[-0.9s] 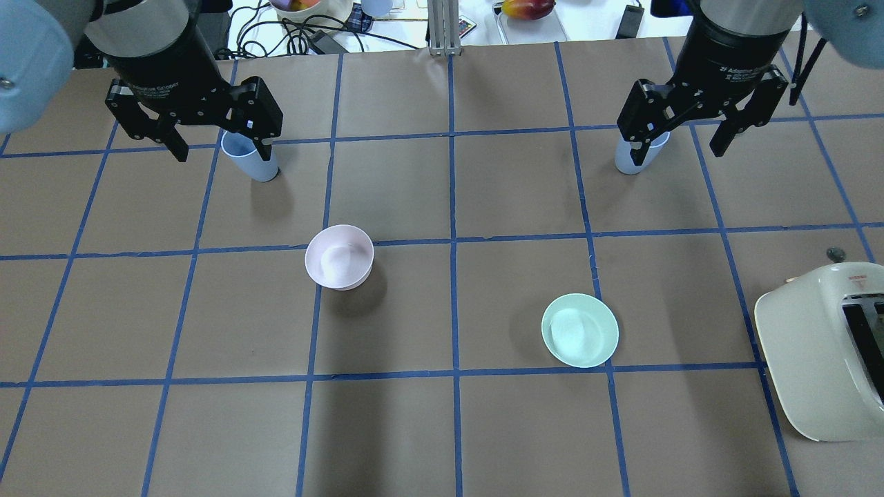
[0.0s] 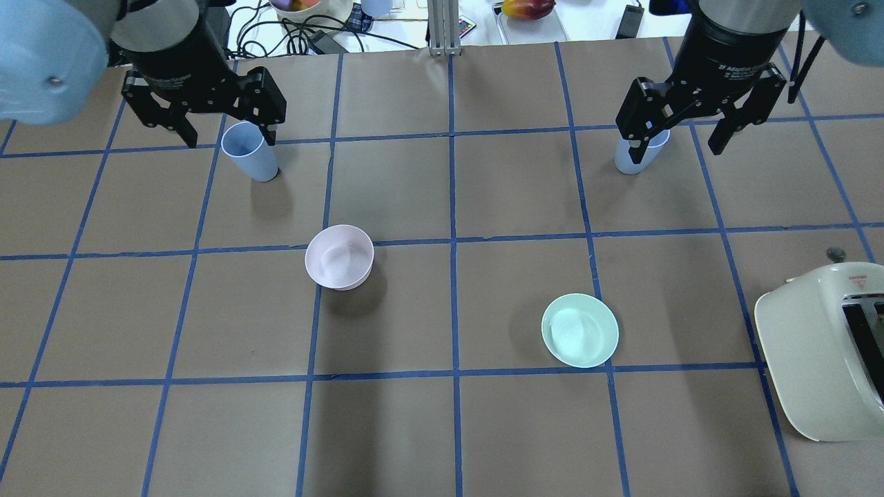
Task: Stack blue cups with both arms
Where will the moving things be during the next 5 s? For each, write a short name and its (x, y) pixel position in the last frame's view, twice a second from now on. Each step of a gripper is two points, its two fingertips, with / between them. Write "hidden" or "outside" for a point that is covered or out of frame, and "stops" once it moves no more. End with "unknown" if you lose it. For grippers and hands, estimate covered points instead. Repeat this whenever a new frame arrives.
light blue cup: (251, 152) (251, 152) (251, 152) (254, 151) (282, 140) (345, 133) (439, 164) (459, 175) stops
light blue cup: (641, 142) (641, 142) (641, 142) (641, 142) (641, 142) (641, 142) (641, 142) (646, 144) (641, 125) (580, 116) (517, 128)
robot's left gripper: (199, 142)/(271, 139) (232, 127)/(286, 129) (227, 125)/(272, 134) (241, 136)/(274, 142) (265, 136)/(267, 136) (364, 119)/(366, 119) (457, 148)/(459, 148) (454, 163)/(479, 161) (387, 146)/(445, 140) (324, 187)/(397, 183) (282, 201)/(356, 190)
robot's right gripper: (635, 159)/(708, 152) (635, 149)/(707, 142) (643, 117)/(709, 111) (664, 98)/(721, 92) (650, 113)/(702, 107) (645, 123)/(694, 118) (644, 132)/(688, 128) (664, 142)/(668, 141) (672, 125)/(675, 125) (605, 115)/(609, 115) (524, 134)/(527, 134)

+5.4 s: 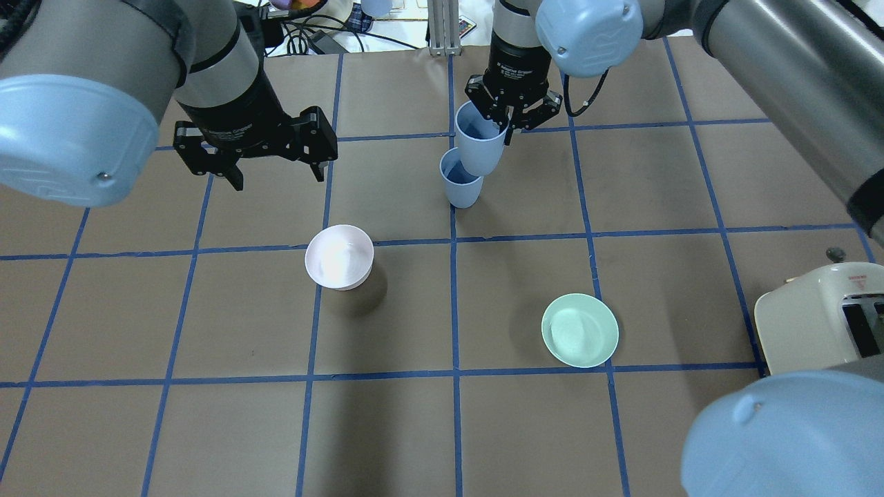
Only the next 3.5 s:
light blue cup: (479, 138) (470, 142) (465, 145) (464, 150) (464, 155) stops
robot's left gripper: (246, 185)/(319, 176) (216, 174)/(289, 169) (212, 173)/(285, 167) stops
robot's right gripper: (504, 141)/(507, 141) (490, 144)/(493, 144) (486, 149)/(489, 149) (484, 147)/(494, 149) (475, 126)/(519, 138) (521, 106)/(580, 110) (599, 116)/(666, 116) (611, 150)/(681, 151)

